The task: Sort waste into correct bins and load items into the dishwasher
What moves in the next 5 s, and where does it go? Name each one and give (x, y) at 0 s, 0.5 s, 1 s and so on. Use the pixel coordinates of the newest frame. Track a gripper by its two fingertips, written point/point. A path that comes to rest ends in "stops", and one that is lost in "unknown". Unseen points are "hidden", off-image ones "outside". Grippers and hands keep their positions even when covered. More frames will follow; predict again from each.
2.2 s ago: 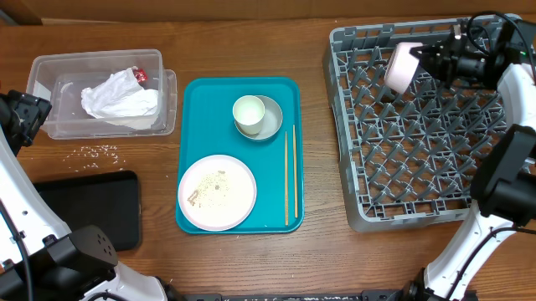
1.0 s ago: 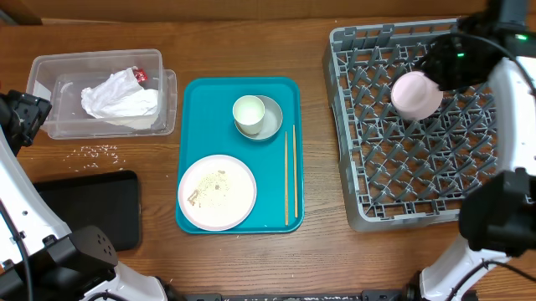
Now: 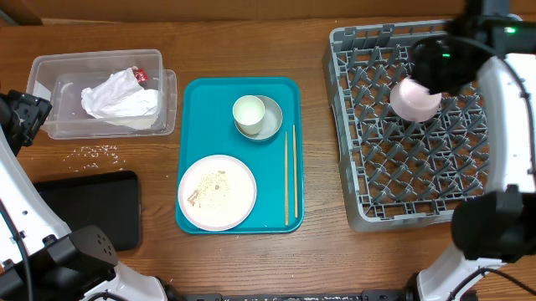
wooden chopstick: (286, 178) (286, 178) (286, 178) (286, 178) (286, 178) (286, 178) (285, 179) (296, 157) (322, 102) (377, 71) (385, 75)
robot's right gripper: (404, 77)/(408, 79) (287, 147)/(315, 145) (274, 169)/(297, 165) (276, 190)/(293, 187) (278, 199)/(294, 197) (281, 200)/(289, 199) (283, 199)/(291, 198) (289, 198)/(290, 198) (326, 125)/(326, 125) (392, 91)/(393, 91) (395, 91)/(395, 91)

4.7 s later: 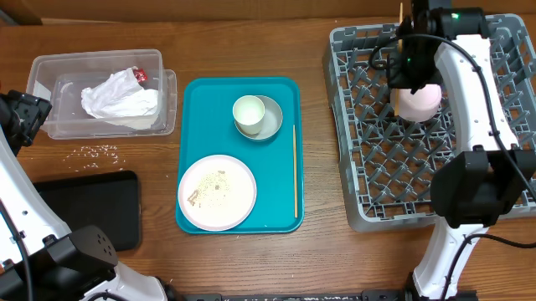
wooden chopstick: (399, 59) (376, 86) (362, 102) stops
wooden chopstick: (295, 171) (295, 171) (295, 171) (295, 171) (295, 171) (305, 158) (330, 126) (355, 94) (379, 74) (381, 80) (363, 99)
robot's right gripper: (398, 85)/(398, 85) (388, 99)/(390, 99) (376, 107)/(387, 108) (311, 123)/(325, 123) (289, 169)/(304, 167) (288, 181)/(300, 179) (299, 184)/(299, 184) (338, 117)/(338, 117) (394, 83)/(394, 83) (386, 85)/(391, 85) (375, 93)/(383, 93)

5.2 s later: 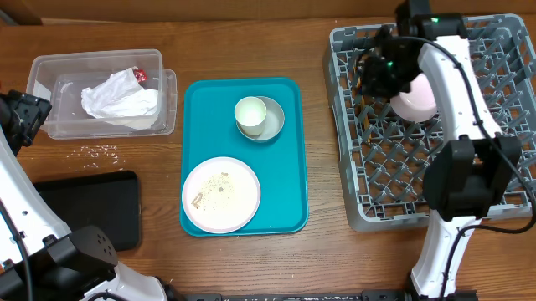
white cup: (250, 115) (250, 115) hidden hidden hidden (339, 71) (381, 82) (407, 107) (403, 128) stops
robot's right gripper: (355, 93)/(362, 94) (252, 98)/(274, 95) (228, 125)/(250, 117) (244, 124)/(251, 121) (244, 100)/(244, 100) (337, 50)/(338, 50) (392, 107)/(392, 107) (410, 98)/(410, 98) (414, 120)/(414, 120) (413, 117)/(413, 118) (416, 122)/(416, 123)

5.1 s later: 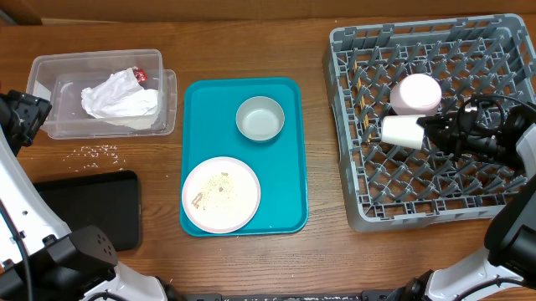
wooden chopstick: (362, 102) (362, 102) (362, 103) (361, 105) (361, 106) (361, 106) (361, 107) (360, 111) (360, 113) (361, 119) (361, 126)
wooden chopstick: (363, 100) (363, 100) (363, 100) (362, 102) (362, 104) (362, 104) (362, 105) (361, 109) (361, 110) (362, 117) (362, 124)
white cup: (403, 131) (400, 131) (405, 132) (413, 139) (418, 145) (418, 145) (419, 146) (423, 147) (423, 147) (430, 150) (438, 153)
robot's right gripper: (416, 122)/(416, 124) (416, 123)/(416, 124) (422, 127)/(422, 127) (455, 128)/(457, 132) (422, 124)/(424, 126) (404, 130)/(408, 132) (415, 139)/(415, 139) (451, 130)/(451, 130) (420, 134)/(421, 134) (442, 149)/(442, 149) (450, 142)/(450, 142)

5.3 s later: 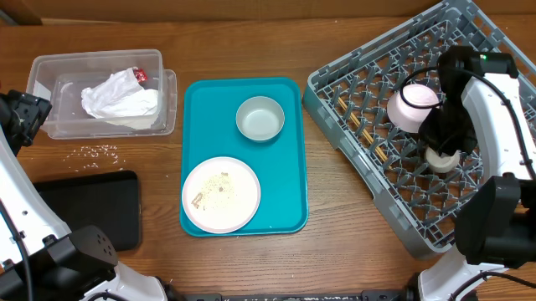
pink bowl: (413, 109) (413, 109) (415, 113) (420, 122) (424, 129) stops
wooden chopstick: (362, 130) (362, 130) (366, 142) (387, 164) (403, 180) (407, 182) stops
wooden chopstick: (363, 128) (363, 128) (367, 139) (386, 162) (402, 178) (405, 180) stops
white cup: (442, 155) (442, 155) (452, 155) (469, 149) (480, 143) (481, 141) stops
robot's right gripper: (443, 157)/(443, 157) (435, 149)/(440, 151) (451, 147)/(451, 147) (468, 132)/(468, 132) (437, 122)/(459, 135) (482, 114)/(496, 128) (498, 119)/(503, 125) (489, 120)/(492, 123) (461, 107)/(467, 113) (352, 100)/(374, 105) (342, 133)/(362, 136)

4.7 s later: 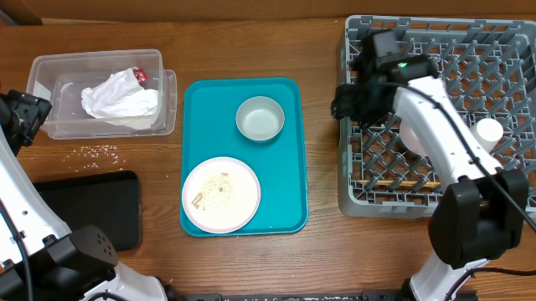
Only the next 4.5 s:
robot's right gripper: (334, 114)/(356, 117) (345, 142)/(359, 144) (349, 162)/(355, 163) (346, 168)/(357, 170) (343, 157)/(360, 160) (269, 85)/(301, 87) (227, 126)/(257, 117) (233, 135)/(247, 129) (241, 135)/(246, 133) (257, 95)/(257, 95)

